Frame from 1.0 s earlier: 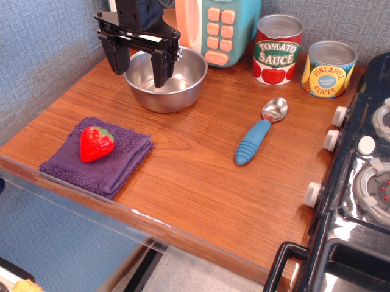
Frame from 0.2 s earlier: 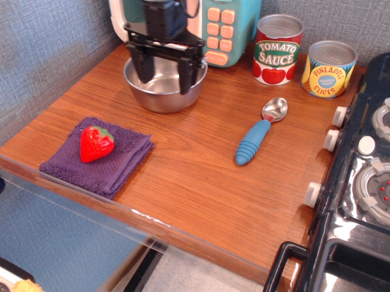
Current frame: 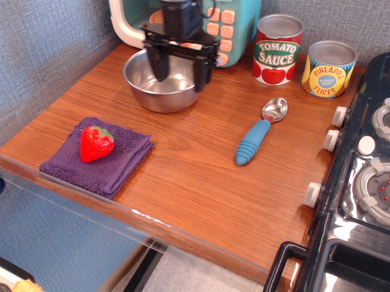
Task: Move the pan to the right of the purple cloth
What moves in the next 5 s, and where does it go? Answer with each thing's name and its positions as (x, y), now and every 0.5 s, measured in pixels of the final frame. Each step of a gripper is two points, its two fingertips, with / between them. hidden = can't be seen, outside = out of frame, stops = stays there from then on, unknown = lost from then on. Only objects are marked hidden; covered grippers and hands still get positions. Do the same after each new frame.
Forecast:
steel bowl: (165, 79) (165, 79) (165, 79) (165, 76) (163, 73) (155, 93) (143, 130) (156, 152) (169, 167) (167, 170) (167, 171)
black robot gripper: (161, 80)/(199, 91) (182, 86)/(216, 97) (190, 91)/(216, 104) (191, 92)/(204, 102) (190, 87)/(199, 93) (185, 109)/(194, 116) (177, 156)/(185, 164) (184, 185)/(192, 194) (191, 204)/(199, 212) (188, 208)/(196, 217) (188, 180)/(206, 193)

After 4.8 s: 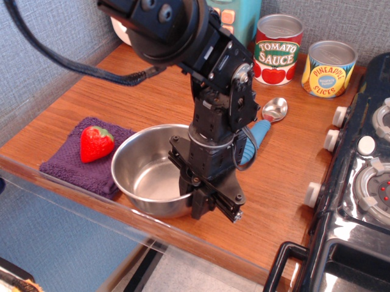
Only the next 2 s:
black robot gripper: (186, 207)/(196, 219) (190, 140)/(221, 154) (171, 55)/(216, 66) (161, 60)/(203, 72) (156, 63)/(195, 75)

